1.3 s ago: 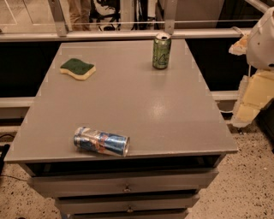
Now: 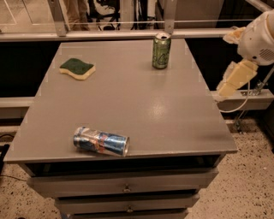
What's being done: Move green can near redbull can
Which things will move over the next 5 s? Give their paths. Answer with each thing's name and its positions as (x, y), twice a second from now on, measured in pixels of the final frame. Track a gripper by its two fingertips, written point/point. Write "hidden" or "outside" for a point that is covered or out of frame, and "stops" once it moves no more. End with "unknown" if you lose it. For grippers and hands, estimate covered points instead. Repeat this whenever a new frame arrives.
green soda can: (161, 51) (161, 51) (161, 51) (161, 51) (161, 51) (161, 51) (161, 51) (163, 50) (167, 45) (170, 48) (170, 49)
robot gripper: (217, 98)/(225, 38) (210, 90)/(221, 37) (202, 81)/(218, 34) (192, 71)/(213, 31) (174, 61)/(194, 32) (159, 58)/(174, 34) (152, 55)/(161, 39) (152, 52)/(156, 43) (158, 47)/(160, 38) (159, 51)/(161, 40) (159, 52)/(162, 41)

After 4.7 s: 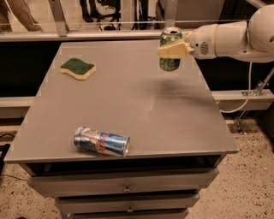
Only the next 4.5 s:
green soda can: (170, 49) (169, 52) (163, 59) (154, 78) (145, 93) (139, 103) (135, 108) (133, 111) (136, 114) (136, 114)
robot gripper: (159, 52)/(162, 41) (157, 54)/(160, 43) (152, 62)/(154, 50) (142, 81)/(145, 68) (133, 98)/(136, 83) (127, 110)/(129, 92) (124, 117)/(125, 97) (124, 125)/(125, 96) (132, 137)/(131, 85) (144, 128)/(142, 77)

